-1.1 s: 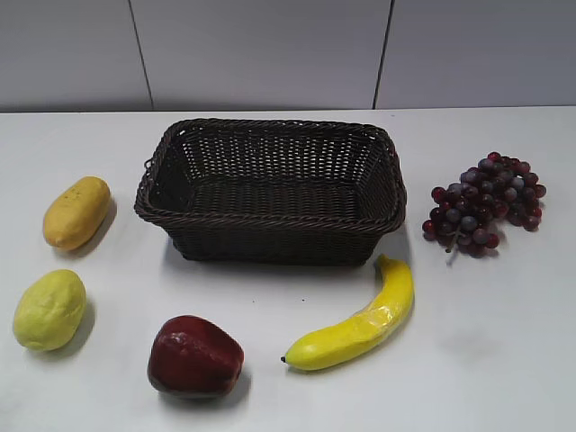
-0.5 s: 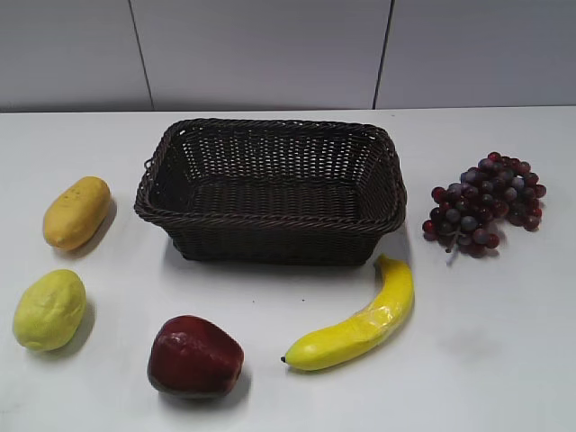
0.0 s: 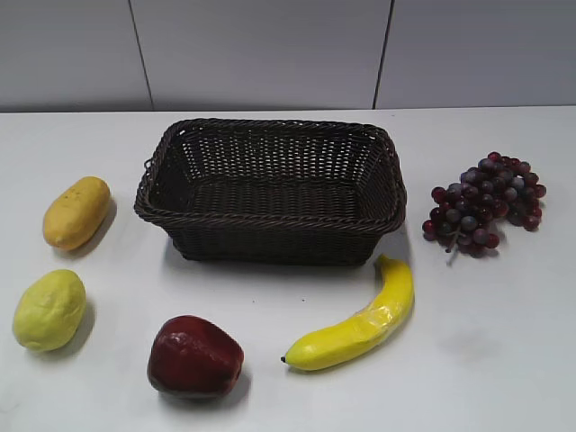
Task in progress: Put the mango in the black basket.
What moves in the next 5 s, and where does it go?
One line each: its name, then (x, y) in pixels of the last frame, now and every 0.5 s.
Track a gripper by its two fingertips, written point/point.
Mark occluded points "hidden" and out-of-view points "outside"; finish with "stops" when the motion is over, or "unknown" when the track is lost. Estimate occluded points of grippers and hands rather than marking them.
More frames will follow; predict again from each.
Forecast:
orange-yellow mango: (76, 212) (76, 212) (76, 212) (77, 212) (79, 212) (90, 164) (112, 55) (248, 126) (253, 196) (255, 200) (256, 200)
robot's left gripper: outside outside outside (36, 204)/(88, 217) (60, 219)/(106, 231) (61, 213)/(101, 223) (102, 62)/(144, 76) (240, 134)/(276, 155) (246, 163)/(288, 187) (170, 98)/(214, 129) outside/(4, 145)

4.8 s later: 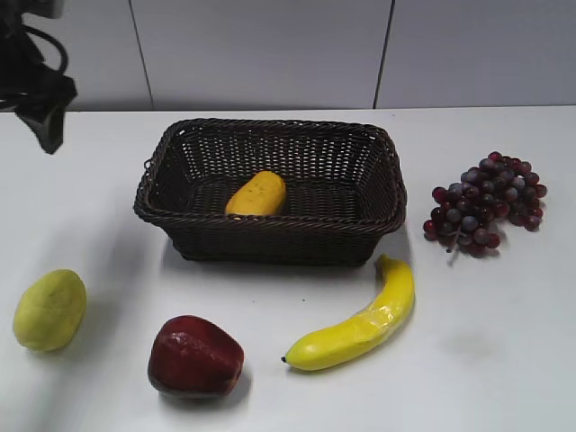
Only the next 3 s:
robot's left gripper: (9, 122)/(61, 147) outside outside stops

